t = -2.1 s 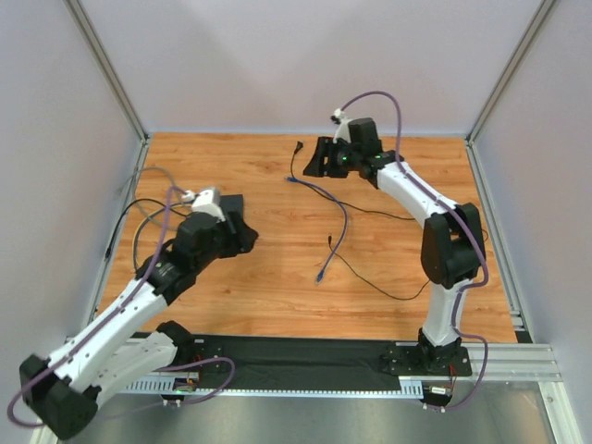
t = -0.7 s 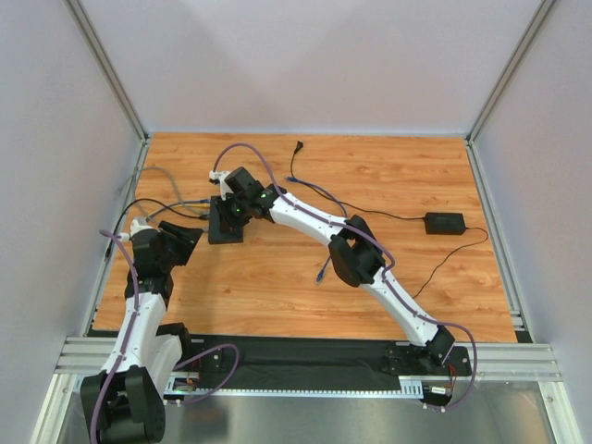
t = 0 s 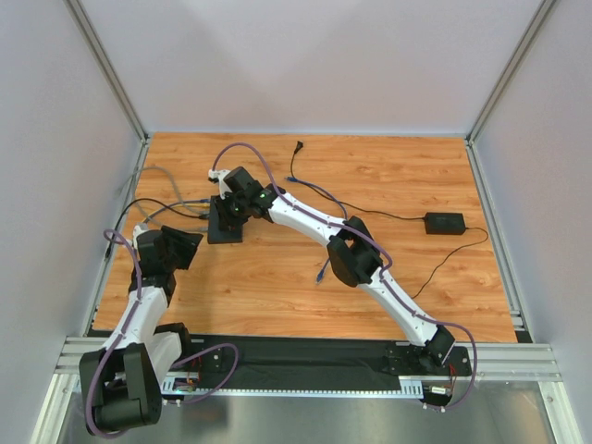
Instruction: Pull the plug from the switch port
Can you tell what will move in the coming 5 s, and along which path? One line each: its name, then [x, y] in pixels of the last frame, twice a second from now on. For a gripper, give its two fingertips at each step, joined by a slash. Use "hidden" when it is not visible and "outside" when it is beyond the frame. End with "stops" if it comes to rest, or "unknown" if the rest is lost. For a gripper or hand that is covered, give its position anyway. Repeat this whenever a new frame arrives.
grey ethernet cable: [153, 219] [153, 219] [153, 219] [153, 219] [153, 219] [153, 219] [153, 219] [150, 220] [148, 205] [174, 213] [178, 215]
robot's left gripper: [195, 248]/[200, 235] [195, 247]/[198, 237] [197, 240]/[200, 229] [201, 231]/[203, 223] [203, 233]/[205, 225] [204, 232]/[204, 228] [204, 230]/[204, 228] [198, 235]/[198, 235] [184, 226]/[184, 226] [176, 217]/[176, 217] [181, 231]/[187, 222]
robot's right gripper: [222, 228]/[225, 226] [222, 227]/[224, 226] [223, 226]/[225, 225] [223, 226]/[225, 225] [223, 226]/[225, 225] [223, 226]/[225, 225] [224, 225]/[226, 225] [225, 225]/[226, 224] [225, 224]/[226, 223] [224, 224]/[226, 223] [232, 224]/[239, 220]

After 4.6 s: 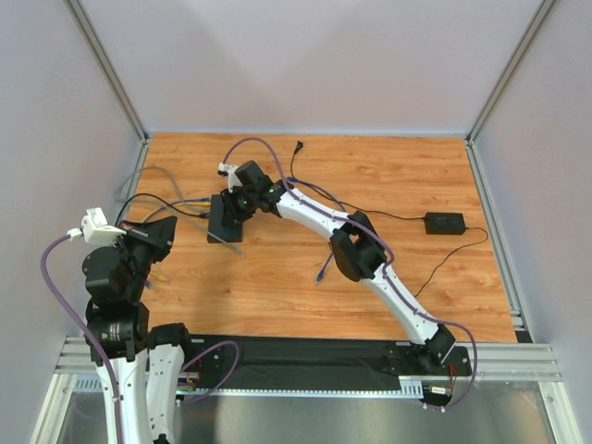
grey ethernet cable: [178, 215] [178, 215] [178, 215] [178, 215] [178, 215] [167, 221] [206, 189] [286, 208] [318, 225] [326, 229] [326, 229]
robot's left gripper: [174, 216]/[174, 216] [184, 240]/[193, 226] [190, 236]/[198, 220] [193, 226]/[199, 214] [197, 223]/[197, 223] [175, 217]/[175, 217] [210, 203]/[210, 203] [295, 215]/[295, 215] [324, 235]/[324, 235] [310, 232]/[323, 233] [229, 221]/[237, 217]
robot's right gripper: [224, 224]/[227, 222] [236, 221]/[244, 216] [282, 186]/[293, 183] [289, 186]/[300, 183] [289, 186]/[300, 183] [295, 182]/[306, 180] [316, 173]/[327, 172] [380, 165]/[391, 169] [377, 162]/[386, 166] [370, 165]/[378, 169] [309, 167]/[319, 167]

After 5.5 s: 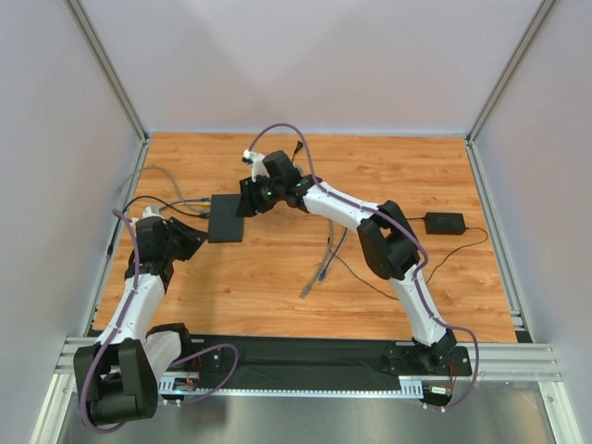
black network switch: [226, 218] [226, 218] [226, 218] [226, 218] [226, 218] [226, 225] [228, 232] stops
robot's left gripper: [203, 238]/[207, 234] [196, 233]/[198, 228] [194, 231]/[196, 226] [194, 233]/[196, 227] [196, 236]/[199, 230] [197, 234]/[199, 228] [197, 232]/[199, 226] [207, 231]/[208, 225] stops
robot's right gripper: [238, 213]/[246, 210] [224, 224]/[229, 221] [219, 222]/[224, 219] [219, 224]/[224, 221] [220, 224]/[224, 222] [221, 231]/[225, 227] [224, 239]/[227, 236] stops

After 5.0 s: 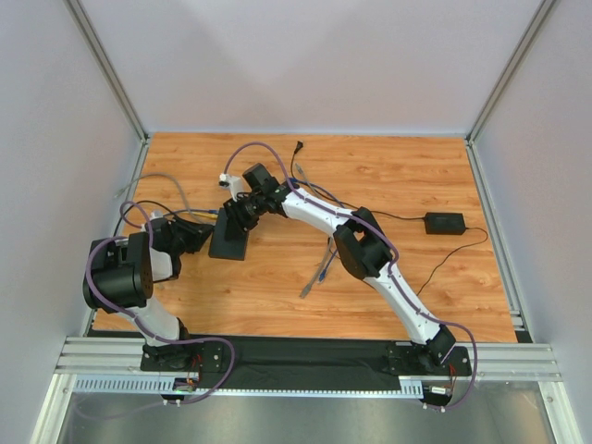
black ethernet cable: [146, 209] [146, 209] [146, 209] [145, 210] [142, 209] [143, 198] [152, 178] [243, 183] [319, 196] [323, 202] [325, 206]
robot's left gripper: [210, 231]/[212, 226] [210, 230]/[211, 228] [209, 231]/[209, 229] [207, 232]/[207, 231] [197, 233]/[197, 233] [182, 219]/[182, 218] [181, 214]/[181, 213] [248, 218]/[248, 218] [312, 232]/[313, 232] [318, 246]/[319, 246] [318, 253]/[320, 254]
robot's right gripper: [227, 239]/[230, 236] [229, 236]/[232, 234] [226, 230]/[228, 229] [226, 230]/[228, 229] [226, 230]/[228, 229] [226, 229]/[228, 229] [227, 229]/[230, 228] [304, 182]/[310, 182] [383, 166]/[387, 169] [375, 163]/[378, 166] [370, 164]/[374, 167]

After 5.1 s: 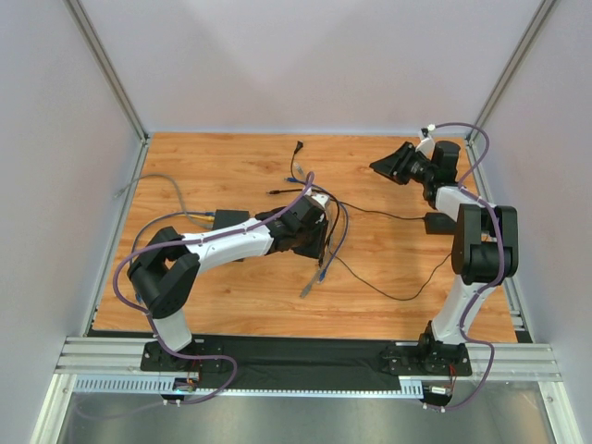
robot's left gripper: [316, 252]/[323, 254] [307, 243]/[322, 247] [269, 235]/[286, 236] [218, 235]/[233, 230] [189, 247]/[200, 236] [198, 245]/[205, 232] [203, 239]/[207, 228] [205, 232]/[208, 225] [208, 230]/[210, 224] [209, 228]/[210, 224] [209, 225]/[209, 225]
robot's right gripper: [370, 164]/[373, 168] [364, 163]/[367, 166] [341, 164]/[345, 166] [295, 177]/[301, 177] [256, 196]/[262, 194] [227, 228]/[231, 226] stops

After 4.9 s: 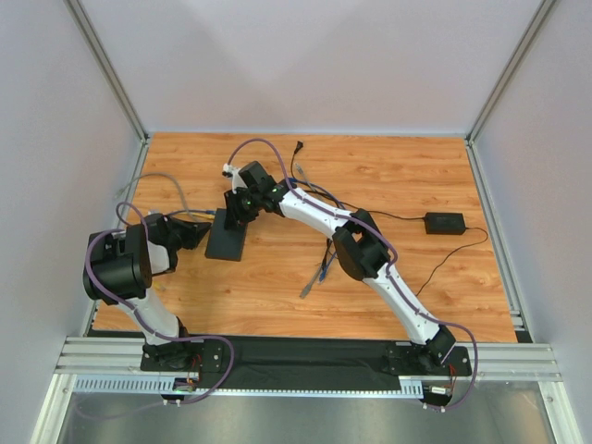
grey ethernet cable: [168, 187] [168, 187] [166, 188] [166, 190] [167, 190] [167, 189] [164, 191] [145, 186] [249, 159] [311, 200] [306, 217]
robot's left gripper: [209, 225]/[209, 225] [207, 225]/[207, 225] [201, 229]/[201, 229] [202, 233]/[202, 233] [204, 232]/[204, 232] [202, 230]/[202, 230] [189, 227]/[189, 227] [199, 209]/[199, 209] [273, 202]/[273, 202] [315, 249]/[315, 249] [306, 250]/[317, 252]
robot's right gripper: [226, 228]/[229, 227] [228, 225]/[230, 225] [230, 221]/[233, 220] [220, 231]/[226, 227] [224, 232]/[228, 229] [229, 229]/[231, 228] [229, 229]/[231, 228] [250, 226]/[256, 224] [347, 163]/[354, 164] [377, 172]/[384, 175] [360, 175]/[366, 178]

